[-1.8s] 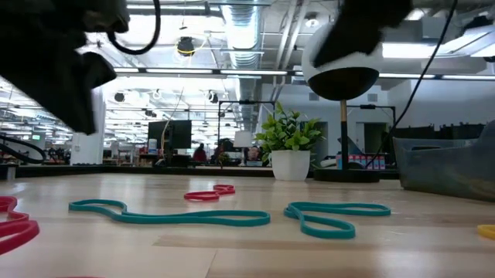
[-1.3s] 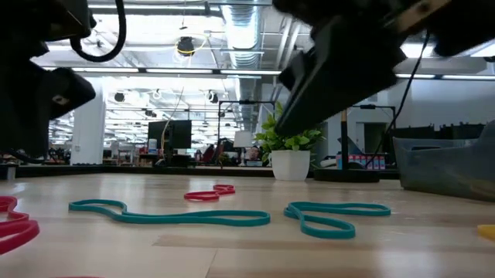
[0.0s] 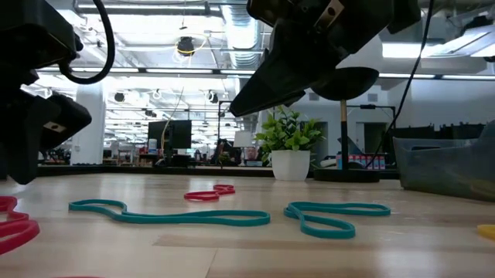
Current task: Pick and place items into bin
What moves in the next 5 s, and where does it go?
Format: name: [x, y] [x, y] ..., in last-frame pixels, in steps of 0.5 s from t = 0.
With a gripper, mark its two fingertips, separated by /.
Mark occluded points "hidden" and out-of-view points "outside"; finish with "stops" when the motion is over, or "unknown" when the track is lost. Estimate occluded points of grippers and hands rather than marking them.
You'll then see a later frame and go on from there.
red rubber band: [9, 210] [38, 197] [66, 184] [138, 145] [181, 113] [193, 111] [195, 112] [219, 111] [279, 109] [339, 107] [396, 112]
robot's left gripper: [21, 179]/outside [16, 220]/outside [61, 192]/[61, 192] [162, 120]/[162, 120] [187, 94]/[187, 94] [199, 83]/[199, 83] [199, 83]/[199, 83] [199, 84]/[199, 83] [196, 93]/[196, 92] [196, 107]/[196, 107] [194, 115]/[194, 114]
robot's right gripper: [236, 109]/[235, 112] [238, 112]/[237, 114] [218, 97]/[219, 99] [203, 80]/[204, 83] [204, 84]/[205, 87] [204, 84]/[205, 87] [204, 85]/[205, 86] [205, 85]/[205, 85] [256, 145]/[256, 145] [336, 92]/[336, 92] [407, 93]/[407, 93]

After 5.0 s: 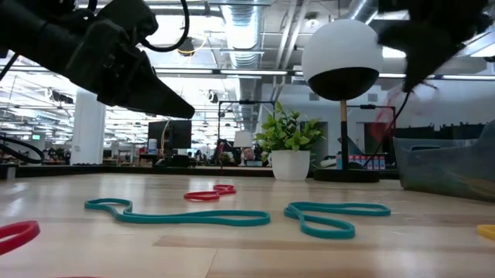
teal rubber band: [176, 214] [176, 214] [176, 214] [176, 214] [176, 214] [176, 214] [178, 214] [181, 205] [176, 158] [172, 133] [168, 133]
robot's left gripper: [194, 115]/[194, 114] [194, 116]/[194, 116] [194, 117]/[194, 116] [193, 117]/[194, 117] [181, 128]/[175, 124] [166, 164]/[155, 161] [140, 217]/[113, 220] [123, 240]/[120, 241] [177, 114]/[177, 114] [183, 104]/[183, 104] [187, 95]/[187, 95]
robot's right gripper: [407, 93]/[407, 93] outside [471, 134]/[475, 131] [445, 120]/[452, 117] [356, 49]/[355, 51] [324, 11]/[321, 18] [309, 26]/[308, 31] [308, 26]/[307, 31] [251, 79]/[251, 79] [187, 92]/[189, 95] [186, 91]/[187, 95]

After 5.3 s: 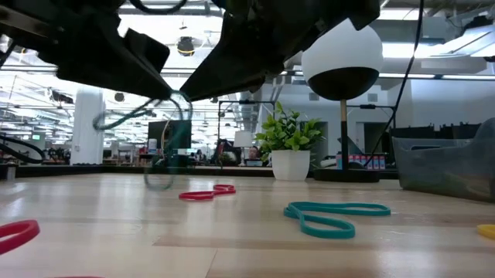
teal rubber band: [153, 136] [185, 129] [182, 129] [186, 129] [187, 128] [256, 161] [348, 148] [422, 127] hidden hidden hidden
robot's left gripper: [172, 96]/[172, 96] [184, 93]/[184, 93] [191, 87]/[191, 87] [190, 91]/[190, 91] [193, 93]/[188, 92] [190, 98]/[185, 97] [186, 105]/[181, 105] stops
robot's right gripper: [186, 92]/[187, 95] [186, 91]/[187, 94] [186, 92]/[188, 95] [193, 102]/[194, 103] [194, 104]/[194, 105] [243, 146]/[243, 146] [382, 117]/[383, 117] [428, 122]/[428, 121] [468, 132]/[468, 131] [473, 139]/[477, 133] [446, 126]/[449, 122]

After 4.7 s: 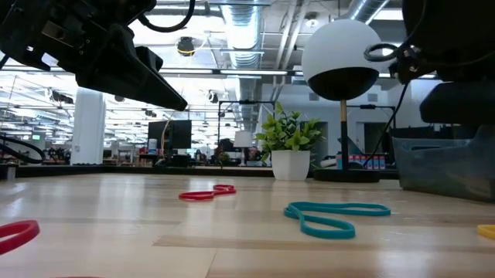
red rubber band: [14, 236] [14, 236] [14, 236] [14, 236] [14, 236] [14, 236] [14, 236] [14, 236] [15, 235] [19, 234] [66, 216]
robot's left gripper: [186, 106]/[181, 104] [186, 106]/[181, 104] [125, 103]/[100, 92] [70, 70]/[24, 48] [80, 42]/[34, 12] [31, 111]/outside outside outside outside outside [89, 181]/[88, 181]
robot's right gripper: [486, 139]/[489, 134] [388, 117]/[390, 113] [287, 74]/[284, 80] [282, 68]/[278, 75] [282, 69]/[277, 75] [281, 70]/[277, 76] [283, 71]/[278, 77] [282, 70]/[278, 76] [282, 109]/[279, 114] [288, 119]/[284, 122] [262, 102]/[259, 107]

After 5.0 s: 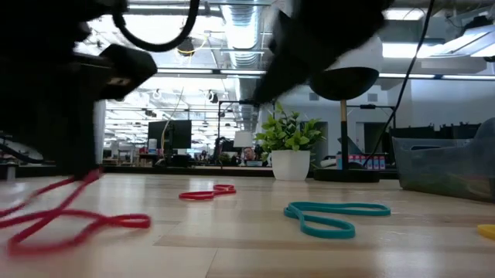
red rubber band: [66, 216] [128, 188] [144, 182] [160, 176] [164, 175] [166, 178] [214, 193] [337, 175] [443, 158] [477, 148] [480, 145]
robot's left gripper: [89, 181]/[88, 181] [153, 142]/[153, 142] [168, 125]/[168, 125] [169, 118]/[169, 118] [175, 113]/[175, 113] [169, 122]/[168, 123] [166, 127]/[160, 137] [170, 136]/[165, 145] [170, 136]/[165, 145] [171, 138]/[166, 147] [167, 142]/[162, 150]
robot's right gripper: [262, 102]/[259, 107] [193, 103]/[197, 106] [187, 157]/[192, 158] [170, 121]/[175, 125] [171, 122]/[176, 126] [190, 141]/[190, 142] [251, 168]/[251, 168] [387, 81]/[387, 80] outside outside [486, 123]/[487, 123]

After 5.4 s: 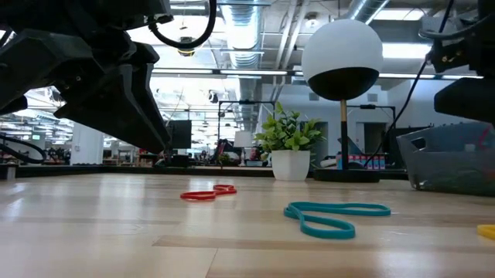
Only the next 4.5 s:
red rubber band: [209, 192] [209, 192] [209, 192] [209, 192] [209, 192] [209, 192] [209, 192] [209, 192] [206, 184] [186, 150]
robot's left gripper: [167, 142]/[161, 151] [167, 142]/[161, 151] [167, 142]/[161, 151] [164, 149]/[155, 156] [180, 148]/[172, 153] [200, 200]/[194, 212] [205, 196]/[208, 204] [192, 211]/[195, 217] [188, 203]/[188, 203] [185, 101]/[185, 101]
robot's right gripper: outside [485, 167]/[493, 161] [473, 166]/[482, 160] outside [454, 126]/[458, 123] [370, 73]/[362, 82] [363, 72]/[356, 81] [358, 73]/[352, 82] [315, 88]/[315, 93] [254, 17]/[251, 30]

